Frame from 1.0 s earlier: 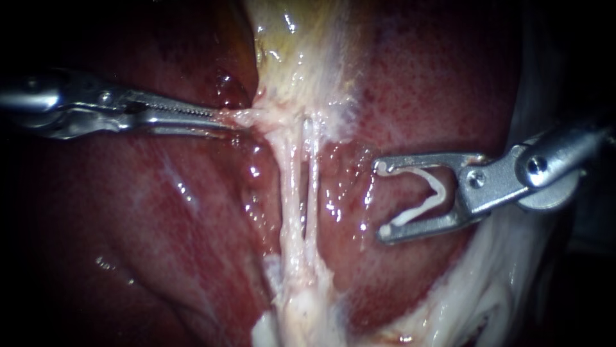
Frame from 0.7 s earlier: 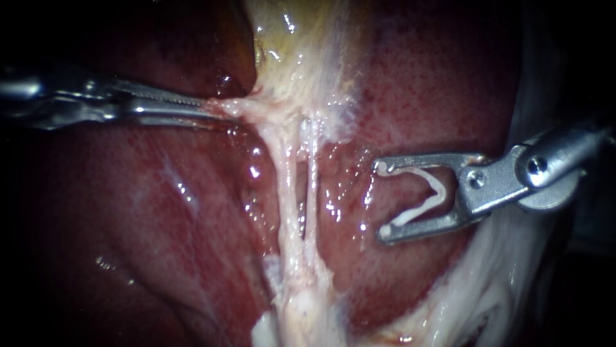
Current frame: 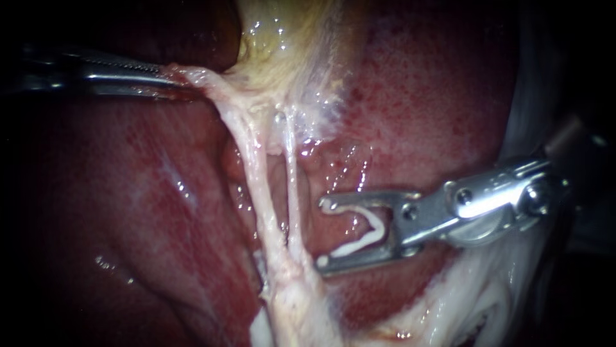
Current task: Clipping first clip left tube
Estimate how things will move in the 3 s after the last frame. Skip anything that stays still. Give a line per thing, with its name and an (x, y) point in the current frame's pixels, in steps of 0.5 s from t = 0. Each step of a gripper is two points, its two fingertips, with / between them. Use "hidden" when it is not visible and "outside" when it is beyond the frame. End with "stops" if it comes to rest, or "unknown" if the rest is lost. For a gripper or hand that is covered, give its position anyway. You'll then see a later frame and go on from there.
white surgical clip: (353, 232) (314, 233) (296, 241) (275, 252) (264, 260) (269, 260) (263, 258)
right gripper: (322, 202)/(318, 266) (288, 207)/(277, 264) (273, 217)/(264, 275) (245, 228)/(240, 283) (229, 235)/(226, 292) (233, 246)/(229, 287) (224, 259)/(225, 273)

